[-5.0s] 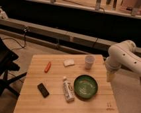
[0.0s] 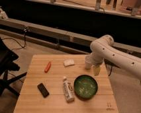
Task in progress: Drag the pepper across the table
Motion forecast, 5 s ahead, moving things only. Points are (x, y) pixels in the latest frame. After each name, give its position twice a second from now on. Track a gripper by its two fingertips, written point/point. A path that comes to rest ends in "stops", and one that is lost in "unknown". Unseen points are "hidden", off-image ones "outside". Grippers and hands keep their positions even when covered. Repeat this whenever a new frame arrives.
robot gripper: (96, 75)/(89, 60) (93, 75)/(85, 60) (89, 74)/(81, 60) (86, 73)/(78, 59) (83, 72)/(74, 59) (79, 72)/(70, 58) (76, 71)/(67, 58) (73, 70)/(63, 58) (69, 69)/(59, 57) (66, 69)/(56, 57) (63, 68)/(52, 56)

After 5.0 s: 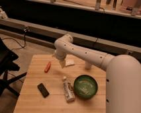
robot gripper: (63, 68)/(52, 56) (62, 68)/(51, 57) (61, 68)/(51, 57) (61, 68)/(50, 57) (60, 68)/(49, 58) (60, 68)/(48, 58) (59, 68)/(48, 58) (59, 68)/(47, 59) (58, 68)/(46, 59) (58, 68)/(46, 59) (57, 68)/(45, 60)

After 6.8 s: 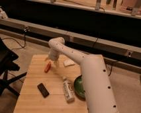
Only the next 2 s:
robot gripper: (57, 68)/(45, 60) (56, 69)/(43, 62) (55, 70)/(44, 63) (54, 71)/(44, 65) (51, 71)/(45, 67)

